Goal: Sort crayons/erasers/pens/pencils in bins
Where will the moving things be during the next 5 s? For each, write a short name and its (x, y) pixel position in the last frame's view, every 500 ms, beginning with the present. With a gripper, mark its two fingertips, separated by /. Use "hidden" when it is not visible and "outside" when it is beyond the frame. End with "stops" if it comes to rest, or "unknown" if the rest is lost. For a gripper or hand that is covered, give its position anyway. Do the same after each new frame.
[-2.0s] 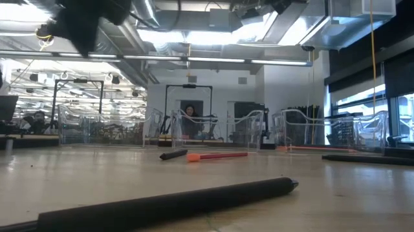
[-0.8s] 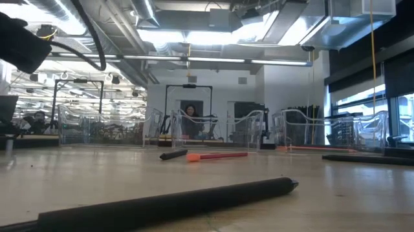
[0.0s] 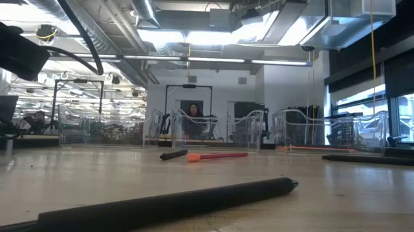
black pencil: hidden hidden hidden hidden (29, 95) (86, 79) (118, 77) (114, 96) (109, 115) (107, 137) (107, 143)
robot's left gripper: outside outside outside outside (69, 93)/(70, 93) (135, 62)/(136, 62) (137, 71)/(138, 71) (134, 101)/(134, 102) (130, 124)/(130, 125) (129, 124)/(129, 126) (130, 111)/(131, 113)
robot's right gripper: outside outside outside outside outside outside (244, 7)/(244, 11) (238, 28)/(239, 31) (238, 29)/(239, 31) (238, 29)/(239, 31) (244, 25)/(244, 28)

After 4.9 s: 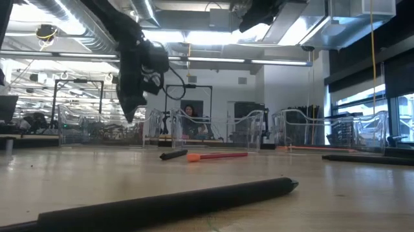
red pencil with orange eraser cap: (217, 156) (217, 156) (217, 156) (217, 156) (217, 156) (214, 155) (224, 156) (228, 153) (253, 128) (285, 80) (308, 99)
robot's left gripper: (129, 119)/(130, 121) (136, 76)/(138, 75) (144, 45)/(146, 42) (127, 25)/(127, 19) (121, 19)/(121, 13) (122, 19)/(122, 14) (123, 19)/(123, 14) (123, 19)/(123, 14) (123, 20)/(124, 14) (135, 17)/(136, 12) (147, 11)/(148, 6)
robot's right gripper: (240, 28)/(241, 31) (266, 31)/(264, 34) (261, 36)/(253, 39) (233, 81)/(224, 84) (201, 124)/(192, 125) (197, 154)/(187, 152) (199, 160)/(190, 157) (196, 159)/(193, 158) (211, 123)/(210, 124) (249, 68)/(249, 69) (282, 91)/(282, 90)

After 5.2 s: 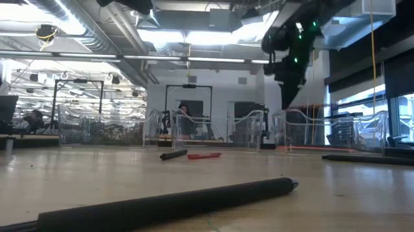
red pencil with orange eraser cap: (317, 107) (326, 117) (320, 146) stops
robot's left gripper: (149, 13)/(151, 9) (152, 22)/(155, 19) (152, 24)/(155, 20) (141, 39)/(145, 36) (127, 58)/(133, 55) (127, 57)/(132, 55) (125, 54)/(128, 51) (126, 52)/(129, 48) (129, 50)/(132, 47) stops
robot's right gripper: (283, 109)/(284, 109) (288, 120)/(288, 120) (287, 120)/(289, 120) (281, 97)/(282, 97) (257, 56)/(253, 59) (220, 71)/(215, 73) (211, 128)/(204, 127) (208, 148)/(202, 145) (208, 161)/(204, 160) (205, 155)/(205, 155) (203, 116)/(203, 116)

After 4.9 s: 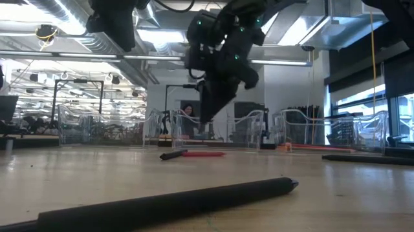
red pen: (203, 154) (202, 153) (202, 153) (202, 153) (201, 153) (200, 134) (197, 93) (205, 113) (211, 129) (215, 142) (217, 147)
robot's left gripper: (129, 50)/(132, 47) (128, 48)/(131, 45) (132, 47)/(134, 43) (133, 46)/(136, 42) (133, 46)/(136, 42) (133, 46)/(136, 42) (133, 46)/(136, 42) (136, 47)/(139, 43) (148, 44)/(152, 42) (146, 45)/(150, 43) (81, 50)/(86, 48)
robot's right gripper: (202, 120)/(202, 120) (207, 117)/(206, 117) (209, 132)/(206, 132) (212, 155)/(208, 153) (211, 159)/(211, 159) (210, 141)/(209, 141) (203, 94)/(203, 94) (210, 109)/(211, 109) (221, 128)/(221, 128) (222, 127)/(223, 126) (214, 83)/(214, 85)

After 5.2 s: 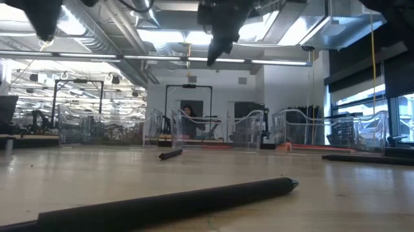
robot's left gripper: (45, 37)/(49, 33) outside outside outside outside outside outside outside outside outside outside
robot's right gripper: (209, 62)/(209, 65) (206, 20)/(203, 26) (204, 5)/(201, 14) outside/(202, 1) outside/(202, 1) outside/(202, 1) outside/(202, 2) outside/(202, 4) outside outside outside

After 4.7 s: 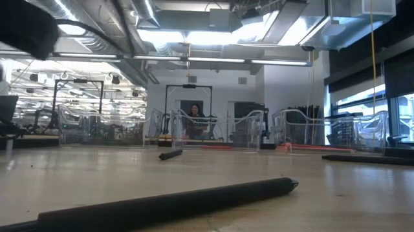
black pen: hidden (45, 106) (140, 82) (190, 73) (204, 102) (203, 119) (202, 144) stops
robot's left gripper: outside (45, 103)/(45, 103) (144, 80)/(144, 80) (191, 70)/(191, 70) (202, 108)/(202, 108) (201, 116)/(201, 116) (195, 104)/(196, 103) (153, 85)/(156, 83) (80, 61)/(82, 57) outside outside
robot's right gripper: outside outside outside outside outside outside outside (260, 0)/(258, 5) outside outside outside

